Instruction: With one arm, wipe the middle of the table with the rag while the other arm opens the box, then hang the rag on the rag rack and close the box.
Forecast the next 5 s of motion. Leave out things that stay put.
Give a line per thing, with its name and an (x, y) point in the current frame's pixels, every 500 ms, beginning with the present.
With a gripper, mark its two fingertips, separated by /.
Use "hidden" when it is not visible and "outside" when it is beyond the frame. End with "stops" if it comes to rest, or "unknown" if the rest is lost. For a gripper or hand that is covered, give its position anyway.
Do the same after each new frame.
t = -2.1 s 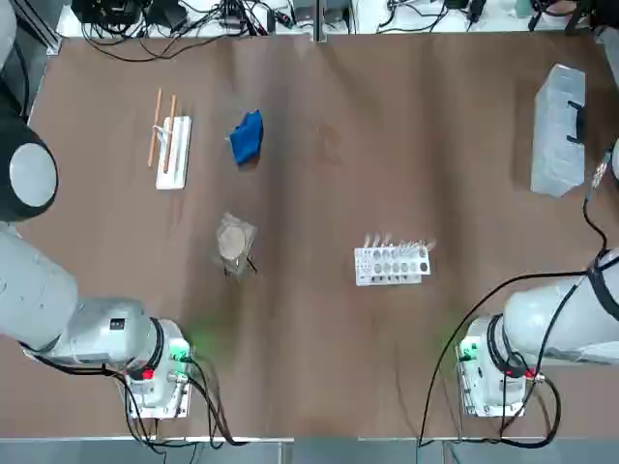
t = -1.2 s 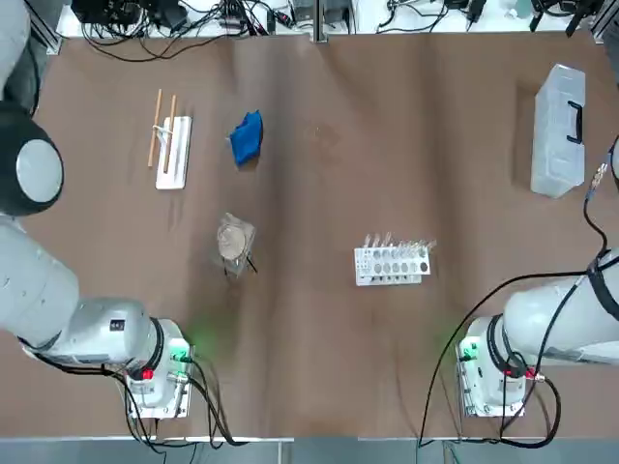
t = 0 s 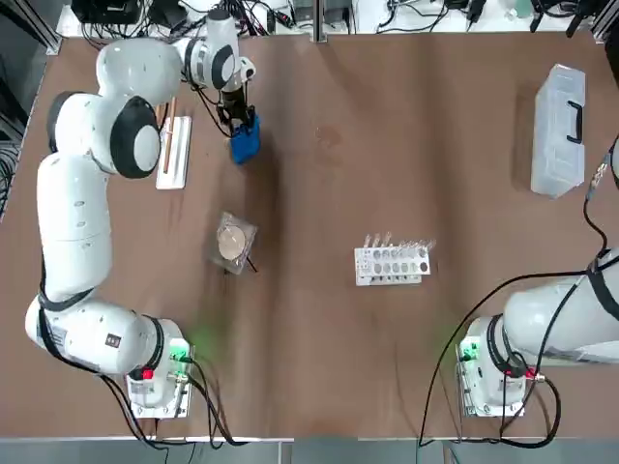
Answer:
blue rag: (246, 138) (253, 136) (281, 131) (306, 128) (325, 131) (323, 136) (310, 138) (297, 140) (292, 136) (309, 139) (333, 147)
left gripper: (233, 134)/(251, 131) (250, 128)/(255, 126) (280, 118)/(284, 116) (302, 115)/(307, 113) (321, 119)/(326, 118) (320, 125)/(324, 123) (306, 127)/(311, 125) (292, 128)/(297, 126) (287, 123)/(292, 121) (306, 126)/(311, 124) (333, 135)/(338, 133)
right gripper: (532, 31)/(569, 36) (532, 32)/(569, 36) (532, 31)/(569, 35) (530, 61)/(558, 67) (523, 104)/(534, 108) (524, 121)/(528, 122) (531, 122)/(535, 123) (538, 123)/(542, 124) (544, 122)/(548, 123) (554, 118)/(558, 119) (574, 109)/(578, 110)

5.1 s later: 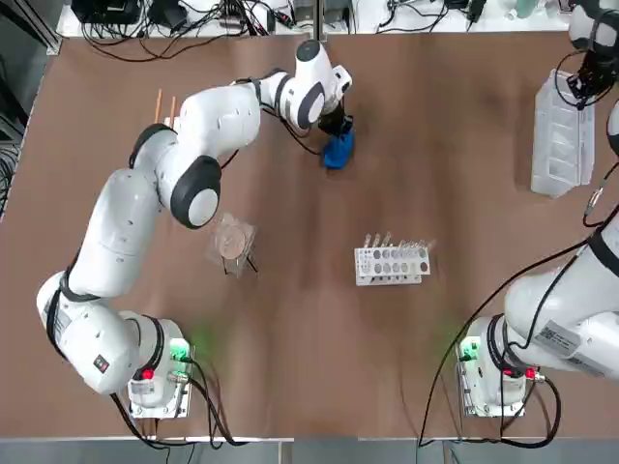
blue rag: (338, 149) (333, 144) (308, 137) (277, 135) (232, 104) (175, 99) (160, 107) (158, 113) stops
clear plastic box with hinged lid: (563, 131) (575, 131) (581, 130) stops
left gripper: (339, 136)/(343, 134) (332, 132)/(336, 130) (303, 126)/(308, 124) (273, 121)/(278, 119) (226, 86)/(231, 84) (169, 81)/(174, 79) (155, 88)/(160, 86) (153, 95)/(158, 93) (148, 101)/(161, 98) (141, 104)/(164, 100) (136, 67)/(163, 62)
right gripper: (578, 107)/(582, 108) (600, 120)/(604, 121) (608, 126)/(613, 127) (590, 95)/(609, 95) (539, 53)/(566, 49) (506, 30)/(537, 27) (514, 22)/(547, 20) (551, 29)/(577, 30) outside outside outside

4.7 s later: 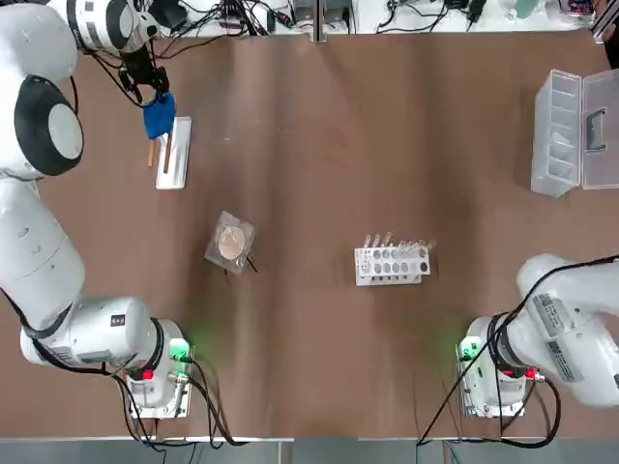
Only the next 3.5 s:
clear plastic box with hinged lid: (582, 130) (582, 130) (578, 129) (568, 130) (559, 130) stops
left gripper: (139, 103)/(164, 100) (134, 44)/(162, 37) outside outside outside outside outside outside
right gripper: outside outside (600, 162)/(605, 165) (580, 139)/(584, 143) (563, 116)/(566, 120) (560, 80)/(567, 84) (551, 13)/(578, 17) (519, 12)/(553, 11)

